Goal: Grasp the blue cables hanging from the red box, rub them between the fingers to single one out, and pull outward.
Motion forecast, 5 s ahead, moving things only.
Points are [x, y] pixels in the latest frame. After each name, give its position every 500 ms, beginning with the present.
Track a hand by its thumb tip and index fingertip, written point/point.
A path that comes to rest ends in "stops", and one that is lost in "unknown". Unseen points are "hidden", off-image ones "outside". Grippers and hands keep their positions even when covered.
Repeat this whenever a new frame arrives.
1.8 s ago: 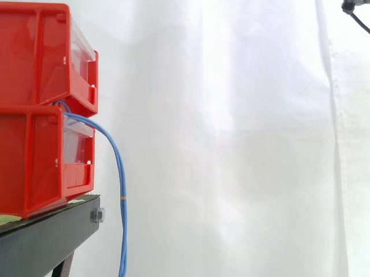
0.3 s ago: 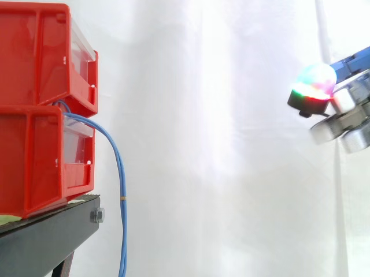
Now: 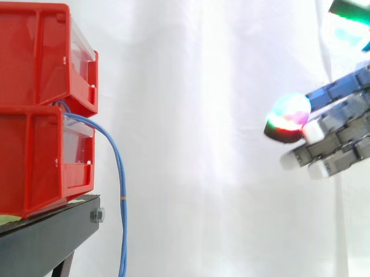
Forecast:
bundle of blue cables: [121, 172] [121, 172] [121, 172] [121, 172] [121, 172] [121, 172] [122, 172] [123, 169] [130, 169] [142, 170] [144, 173]
five-fingered robot hand: [327, 33]/[277, 113] [301, 59]/[245, 134] [251, 110]/[198, 182] [225, 137]/[168, 201] [202, 152]/[139, 204] [181, 181]/[118, 225] [163, 204]/[99, 241] [153, 199]/[89, 229] [146, 177]/[93, 206] [147, 177]/[121, 192] [158, 175]/[136, 199]

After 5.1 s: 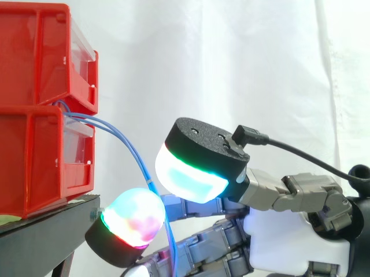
bundle of blue cables: [145, 173] [135, 181] [132, 177] [130, 175] [130, 174] [131, 173] [131, 173] [131, 173] [131, 174] [133, 174] [134, 174]
five-fingered robot hand: [161, 173]/[138, 201] [165, 207]/[146, 233] [158, 196]/[139, 223] [151, 186]/[131, 213] [141, 178]/[123, 203] [132, 169]/[115, 193] [127, 170]/[110, 194] [129, 187]/[112, 210] [131, 203]/[113, 226] [133, 206]/[117, 230] [136, 203]/[122, 228]

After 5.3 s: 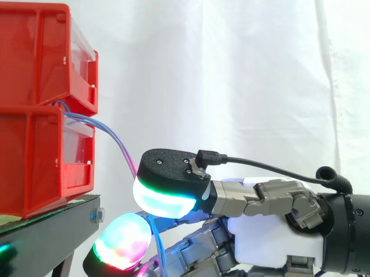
bundle of blue cables: [135, 174] [137, 174] [143, 170] [145, 171] [155, 165] [165, 155] [174, 146] [177, 142] [180, 138] stops
five-fingered robot hand: [139, 200]/[127, 224] [147, 193]/[136, 218] [149, 171]/[137, 196] [148, 169]/[139, 190] [152, 157]/[144, 172] [164, 144]/[157, 162] [177, 137]/[169, 156] [182, 148]/[172, 152] [187, 159]/[175, 148] [185, 149]/[177, 146] [181, 135]/[178, 144]

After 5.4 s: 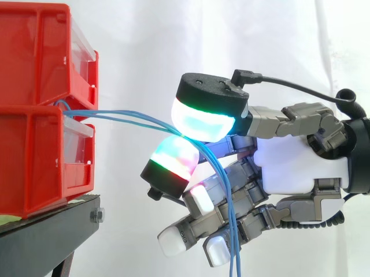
bundle of blue cables: [184, 137] [182, 135] [180, 133] [179, 133] [179, 133] [178, 134] [174, 133] [173, 132] stops
five-fingered robot hand: [177, 123]/[179, 143] [183, 138]/[177, 140] [185, 142]/[176, 137] [182, 130]/[175, 137] [177, 125]/[174, 138] [179, 131]/[173, 140] [182, 123]/[173, 140] [180, 123]/[173, 138] [180, 130]/[173, 135] [185, 143]/[172, 133] [178, 117]/[174, 132]

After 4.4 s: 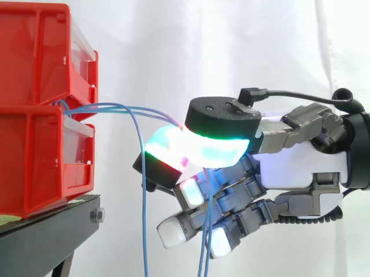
five-fingered robot hand: [187, 150]/[172, 133] [177, 114]/[173, 133] [182, 129]/[175, 130] [183, 132]/[176, 128] [178, 117]/[177, 129] [174, 101]/[178, 129] [173, 99]/[177, 131] [173, 100]/[174, 133] [180, 98]/[173, 133] [175, 118]/[172, 132] [179, 128]/[169, 132]

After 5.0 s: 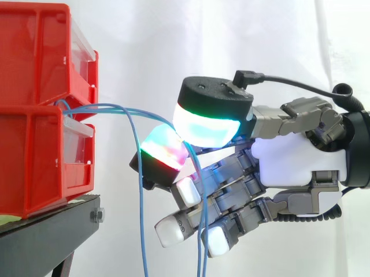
bundle of blue cables: [168, 133] [169, 133] [169, 131] [169, 129] [169, 130] [166, 134] [163, 137] [163, 137] [163, 137] [162, 138] [161, 139]
five-fingered robot hand: [179, 128]/[169, 132] [181, 120]/[168, 132] [175, 120]/[167, 129] [171, 114]/[165, 124] [169, 114]/[164, 126] [167, 111]/[164, 128] [168, 101]/[164, 127] [173, 87]/[165, 126] [178, 79]/[165, 127] [180, 83]/[166, 128] [181, 86]/[168, 130]

